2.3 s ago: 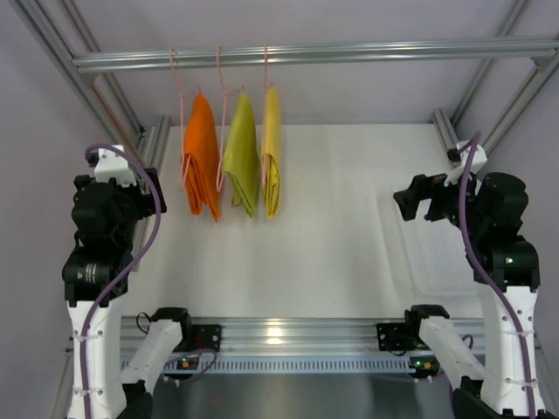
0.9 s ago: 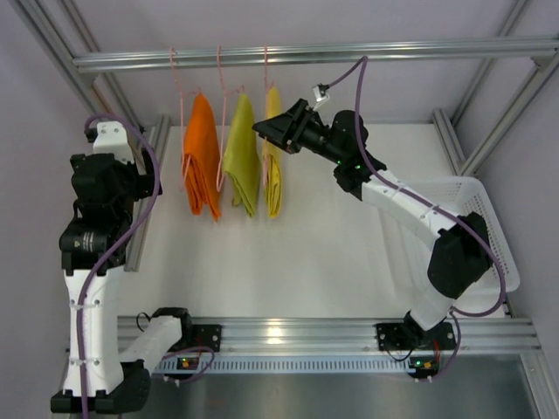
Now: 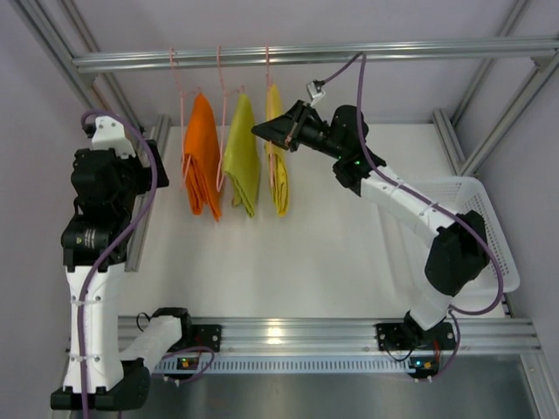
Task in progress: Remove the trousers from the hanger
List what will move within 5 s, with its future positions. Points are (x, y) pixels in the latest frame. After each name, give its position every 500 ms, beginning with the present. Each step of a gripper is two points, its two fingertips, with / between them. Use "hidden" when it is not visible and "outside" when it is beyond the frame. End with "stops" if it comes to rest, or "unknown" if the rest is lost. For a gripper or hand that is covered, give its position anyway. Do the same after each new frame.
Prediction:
yellow trousers: (276, 150) (295, 146) (314, 159) (313, 173) (306, 185) (301, 186) (304, 185) (309, 167) (314, 151) (316, 145) (317, 143)
pink wire hanger: (270, 123) (300, 132) (321, 154) (324, 166) (321, 166) (319, 162) (318, 164) (323, 142) (331, 116) (334, 106) (335, 103)
robot's left gripper: (117, 168)/(159, 161) (151, 141)/(188, 142) (261, 121)/(275, 133) (317, 134)/(325, 141) (331, 148)/(337, 149) (330, 142)/(332, 141) (333, 146)/(334, 146) (341, 120)/(342, 119) (349, 85)/(349, 85) (349, 79)/(349, 78) (349, 75)/(349, 75)
robot's right gripper: (253, 129)/(253, 129) (278, 131)/(278, 131) (305, 173)/(305, 173) (311, 181)/(311, 181) (312, 176)/(312, 176) (310, 169)/(310, 169) (353, 156)/(377, 146) (350, 217)/(371, 192) (344, 231)/(363, 206) (326, 223)/(343, 197) (330, 208)/(352, 187)

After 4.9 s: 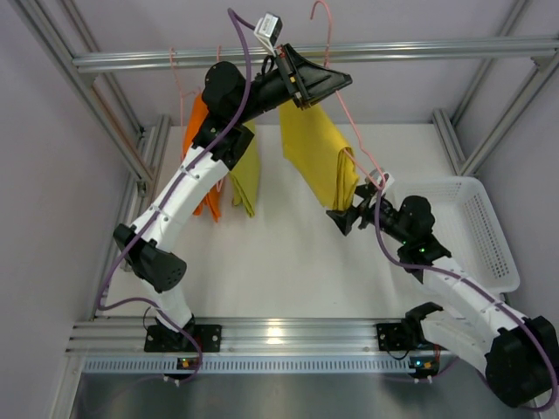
yellow trousers: (316, 143) (318, 142) (318, 144) (318, 146) (323, 152) (348, 174) (388, 159) (483, 162) (504, 196) (452, 214) (440, 220)
pink wire hanger: (335, 103) (335, 102) (335, 102) (338, 108) (344, 120) (335, 150) (335, 170) (328, 177) (320, 173) (322, 165) (323, 165)
robot's left gripper: (349, 76)/(349, 75) (349, 75)/(349, 74) (349, 75)/(349, 74) (353, 80)/(353, 79) (365, 94)/(365, 93) (339, 137)/(339, 137) (340, 156)/(341, 156) (340, 176)/(340, 177) (344, 166)/(345, 166) (346, 158)/(346, 158) (347, 160)/(347, 160)
robot's right gripper: (328, 210)/(349, 188) (337, 199)/(360, 181) (345, 194)/(368, 176) (342, 171)/(365, 153) (348, 151)/(356, 144) (387, 137)/(389, 136) (450, 93)/(453, 92) outside (537, 143)/(541, 143) (502, 194)/(504, 194) (429, 211)/(468, 197)

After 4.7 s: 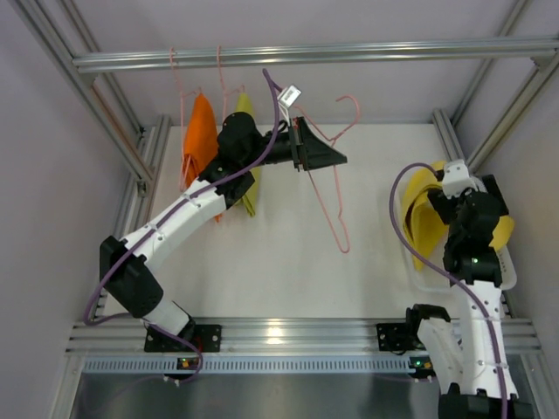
yellow trousers: (445, 216) (434, 223) (430, 226) stops
pink wire hanger: (323, 165) (324, 165) (339, 174) (358, 170) (367, 168) (395, 161) (421, 126) (443, 103) (461, 111) (479, 109) (476, 107)
robot's left gripper: (346, 158)/(347, 158) (346, 161)/(347, 161) (359, 168)/(359, 168) (378, 161)/(378, 161) (374, 159)/(383, 161) (358, 164)/(372, 170) (291, 127)/(305, 127) (261, 112)/(280, 125) (240, 111)/(263, 121) (226, 110)/(249, 112) (210, 113)/(235, 111)
robot's right gripper: (458, 200)/(495, 191) (424, 202)/(459, 192) (378, 203)/(391, 191) (351, 207)/(358, 198) (367, 194)/(368, 194) (392, 189)/(392, 189) (422, 155)/(423, 155) (442, 117)/(443, 117) (456, 131)/(457, 131) (477, 132)/(478, 132) (466, 127)/(500, 131)

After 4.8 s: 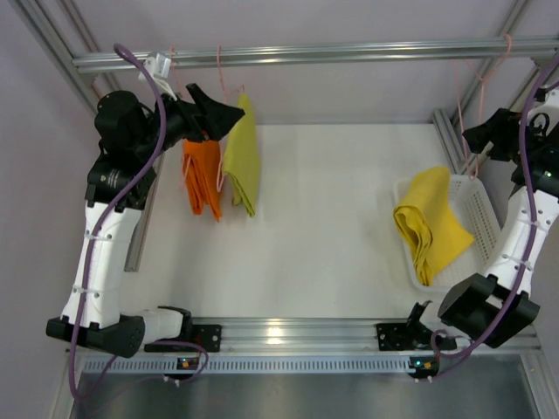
lime green trousers: (242, 155) (242, 155) (242, 155) (245, 155) (245, 152) (250, 145) (261, 146) (285, 162) (292, 162) (290, 160) (302, 149)
pink wire hanger: (227, 122) (227, 122) (227, 122) (230, 122) (232, 122) (236, 116) (248, 115) (274, 128) (282, 122) (283, 117) (285, 113)
robot's left gripper: (217, 110)/(242, 110) (205, 118)/(229, 116) (221, 125)/(241, 122) (246, 129)/(253, 125) (254, 124)/(254, 124) (257, 119)/(257, 118) (268, 113)/(268, 113) (298, 130)/(298, 130) (307, 125)/(308, 124) (308, 116)/(309, 116) (310, 115)/(310, 115)
robot's right gripper: (465, 132)/(489, 136) (475, 103)/(521, 98) (466, 111)/(505, 109) (463, 116)/(500, 114) (457, 124)/(492, 122) (452, 129)/(486, 126) (443, 132)/(475, 126) (345, 183)/(369, 159) (293, 199)/(317, 171) (280, 188)/(305, 161) (297, 166)/(320, 150)

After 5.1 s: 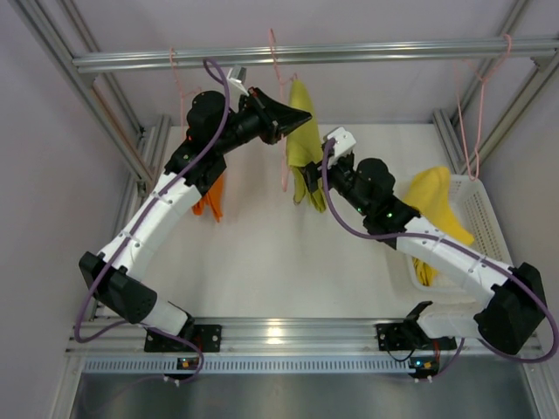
lime green trousers: (305, 147) (302, 149) (299, 150) (298, 150) (297, 150) (298, 151) (302, 151) (316, 149) (320, 151) (323, 153) (327, 154)
pink wire hanger: (286, 113) (286, 114) (289, 114) (294, 111) (296, 110) (297, 110) (299, 110) (303, 111) (306, 114) (308, 116) (311, 117)
robot's left gripper: (310, 115)/(310, 114) (311, 114)/(311, 114) (315, 116)/(315, 115) (323, 113)/(323, 113) (325, 111)/(325, 111) (327, 113)/(328, 112) (328, 113)/(328, 113) (329, 114)/(329, 114) (330, 115)/(330, 114) (333, 118)/(334, 118) (334, 119)/(334, 118)
robot's right gripper: (300, 164)/(322, 149) (306, 165)/(326, 148) (302, 167)/(324, 149) (295, 164)/(320, 146) (290, 160)/(318, 141) (286, 161)/(313, 142) (291, 156)/(320, 138) (308, 153)/(337, 136) (315, 154)/(343, 137) (321, 159)/(350, 142) (330, 160)/(358, 143)

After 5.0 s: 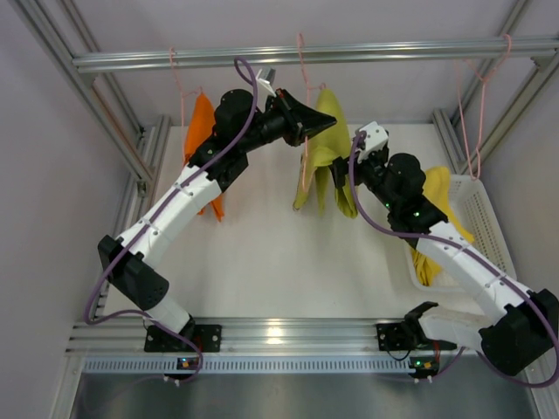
lime green trousers: (327, 154) (331, 153) (332, 152) (330, 151) (329, 148) (337, 146) (374, 140) (445, 133) (512, 212) (493, 213) (474, 207)
pink wire hanger: (311, 117) (311, 117) (311, 117) (311, 117) (310, 117) (314, 130) (329, 141) (341, 154) (339, 162) (342, 156) (345, 152)
robot's left gripper: (334, 119)/(334, 118) (334, 119)/(334, 118) (334, 119)/(334, 118) (334, 119)/(334, 118) (334, 118)/(334, 118) (339, 118)/(339, 118) (334, 153)/(334, 153) (337, 174)/(338, 174) (335, 179)/(335, 179) (338, 175)/(339, 174) (340, 168)/(341, 168)
robot's right gripper: (329, 160)/(358, 143) (331, 162)/(360, 144) (335, 162)/(363, 144) (338, 163)/(366, 144) (342, 162)/(369, 144) (350, 146)/(351, 146) (395, 103)/(396, 103) (526, 42)/(529, 41) outside (546, 150)/(548, 150) (489, 205)/(491, 205)

